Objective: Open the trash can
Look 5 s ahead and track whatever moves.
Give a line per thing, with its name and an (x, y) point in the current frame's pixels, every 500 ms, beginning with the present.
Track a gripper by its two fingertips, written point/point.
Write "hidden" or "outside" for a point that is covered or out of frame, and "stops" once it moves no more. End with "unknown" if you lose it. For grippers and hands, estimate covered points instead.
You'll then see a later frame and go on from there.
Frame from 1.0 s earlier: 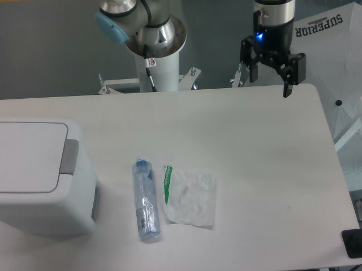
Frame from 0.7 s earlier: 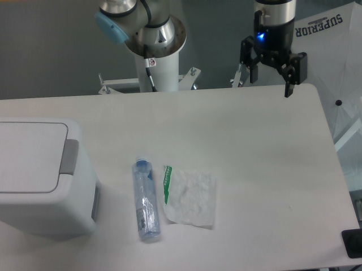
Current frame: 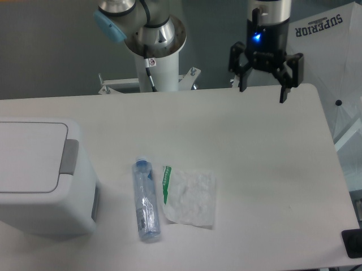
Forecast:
gripper: (283, 104)/(247, 94) (252, 124)/(210, 121) (189, 154)/(145, 157) (136, 163)/(90, 158) (121, 167)/(76, 161) (118, 171)/(74, 165) (116, 174)/(72, 168) (116, 175)/(73, 169) stops

